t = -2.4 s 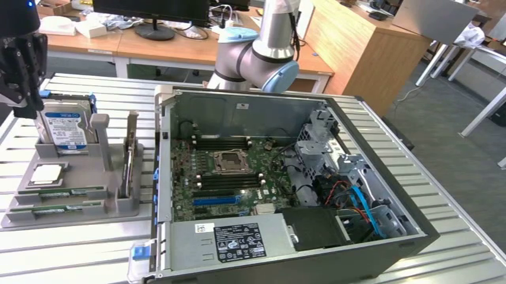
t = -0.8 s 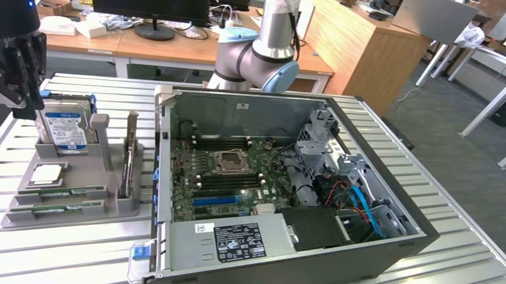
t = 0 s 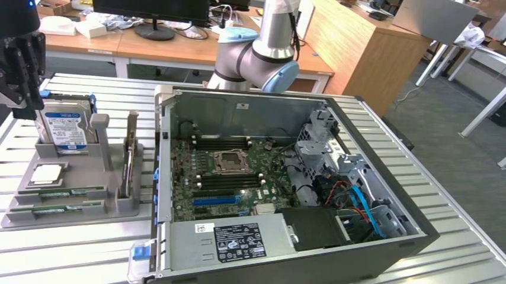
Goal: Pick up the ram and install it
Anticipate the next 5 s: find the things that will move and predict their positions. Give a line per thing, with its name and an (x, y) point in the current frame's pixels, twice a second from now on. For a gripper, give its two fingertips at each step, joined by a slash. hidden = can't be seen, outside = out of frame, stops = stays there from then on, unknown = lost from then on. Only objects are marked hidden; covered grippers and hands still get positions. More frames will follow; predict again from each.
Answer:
gripper: (35, 109)/(28, 118) (35, 109)/(28, 118) (37, 106)/(26, 120) (38, 108)/(27, 122) (39, 111)/(29, 125) (40, 113)/(30, 128) (41, 116)/(31, 131) (42, 119)/(33, 134) (43, 122)/(34, 137) (44, 125)/(35, 140) (44, 127)/(36, 142)

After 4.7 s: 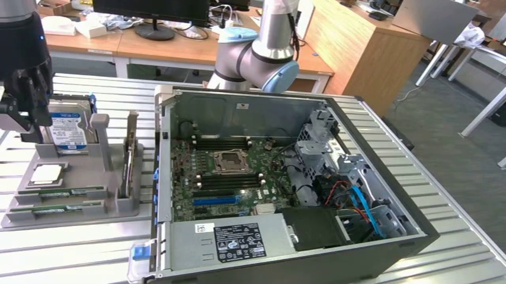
gripper: (44, 126)/(35, 141) (45, 128)/(36, 143) (46, 131)/(37, 146) (47, 133)/(38, 148) (48, 135)/(39, 150) (48, 138)/(40, 153) (51, 144)/(43, 159) (52, 146)/(44, 161) (52, 148)/(45, 163) stops

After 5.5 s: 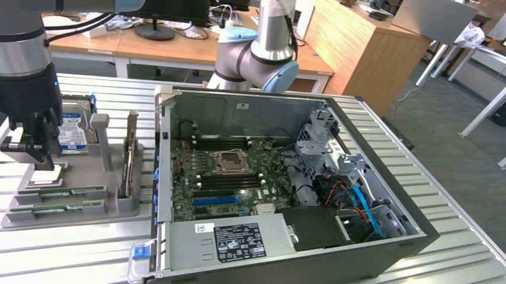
gripper: (54, 153)/(47, 169) (55, 155)/(48, 170) (55, 156)/(48, 171) (56, 158)/(49, 173) (56, 159)/(49, 174) (56, 159)/(49, 174) (56, 161)/(49, 176) (54, 164)/(47, 179) stops

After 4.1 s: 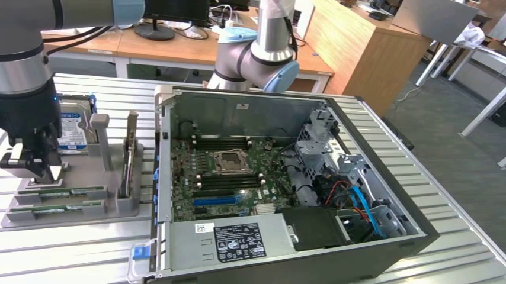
gripper: (54, 165)/(46, 181) (53, 166)/(47, 182) (53, 166)/(47, 182) (53, 167)/(46, 183) (53, 169)/(46, 185) (53, 171)/(47, 187) (54, 173)/(48, 189) (55, 175)/(49, 192) (55, 177)/(49, 193) (55, 179)/(48, 195) (55, 180)/(48, 197)

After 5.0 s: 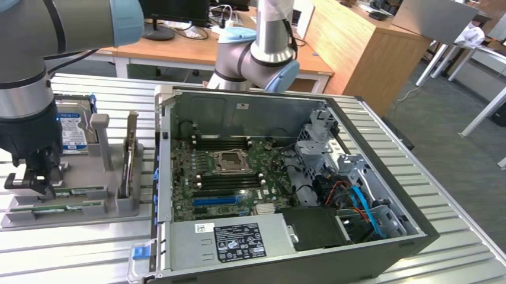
gripper: (55, 180)/(48, 197) (55, 182)/(49, 199) (56, 185)/(50, 201) (57, 187)/(51, 203) (57, 189)/(51, 205) (58, 191)/(52, 207) (59, 194)/(53, 210) (59, 194)/(53, 211) (61, 194)/(55, 211) (64, 194)/(59, 210) (68, 194)/(63, 210)

